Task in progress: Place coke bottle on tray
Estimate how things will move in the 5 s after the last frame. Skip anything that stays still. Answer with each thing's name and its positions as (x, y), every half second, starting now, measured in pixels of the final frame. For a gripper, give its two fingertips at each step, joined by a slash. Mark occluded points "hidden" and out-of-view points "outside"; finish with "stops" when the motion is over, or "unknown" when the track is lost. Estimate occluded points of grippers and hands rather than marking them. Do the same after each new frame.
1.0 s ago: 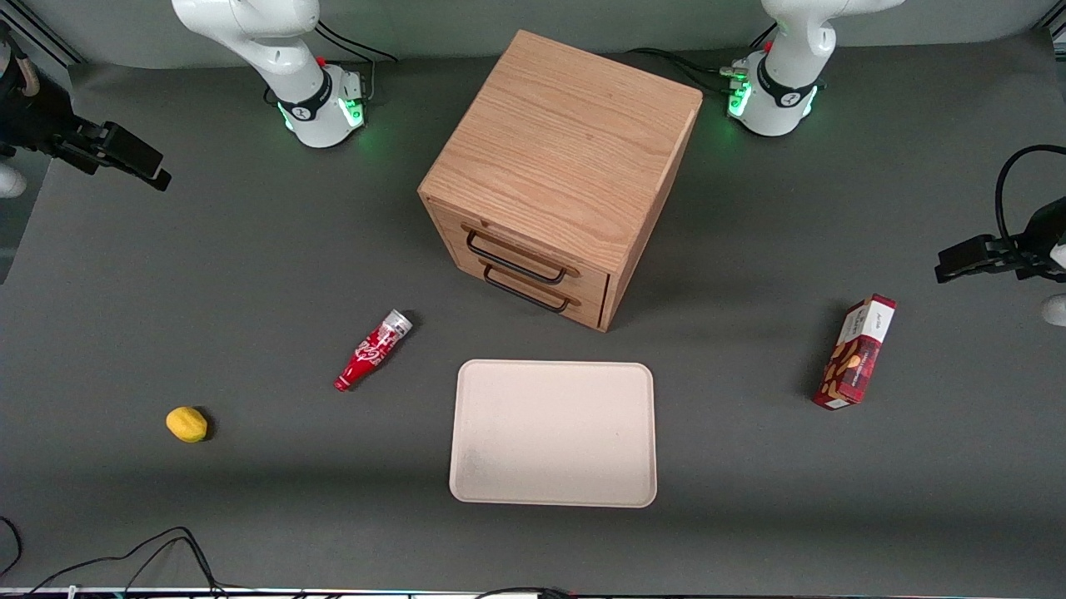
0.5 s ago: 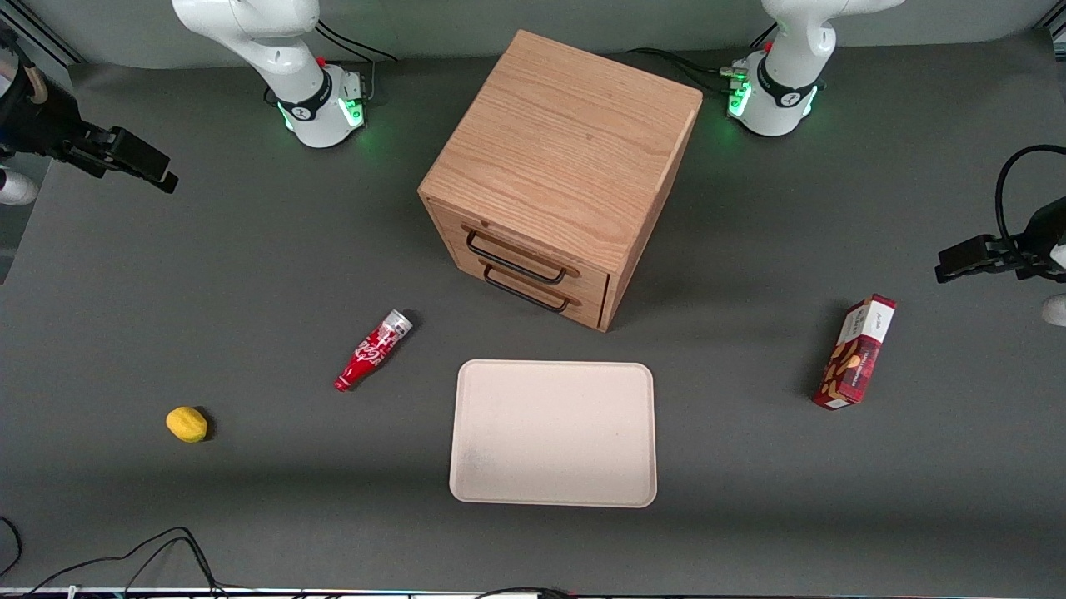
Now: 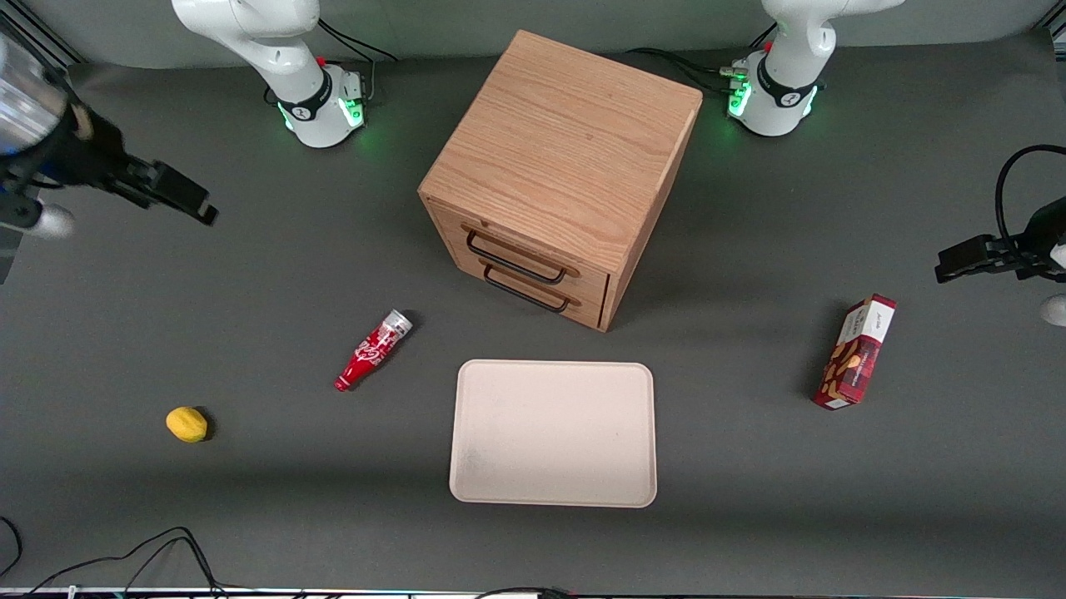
red coke bottle: (375, 348) (375, 348) (375, 348) (375, 348) (373, 349) (367, 353) (332, 358) (391, 376) (465, 409) (471, 417) (474, 421)
gripper: (153, 202)/(211, 217) (297, 306)/(332, 342) (348, 330)/(375, 364) (365, 334)/(389, 367) (366, 333)/(388, 356) (368, 341)/(385, 358) (328, 348)/(355, 360) (387, 369)/(417, 372) (459, 402)/(484, 405) (465, 412)/(488, 416) (464, 415)/(494, 419)

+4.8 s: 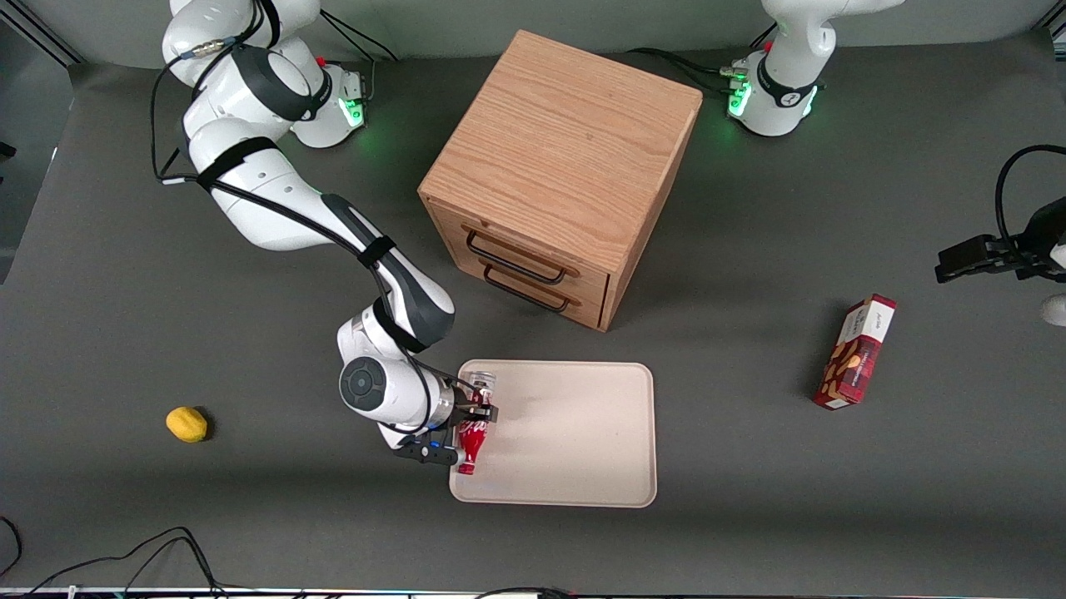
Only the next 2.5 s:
gripper: (470, 414)/(493, 417) (458, 414)/(498, 419) (457, 417)/(499, 422) (427, 403)/(480, 401) (225, 277)/(295, 285) (83, 165)/(148, 185)

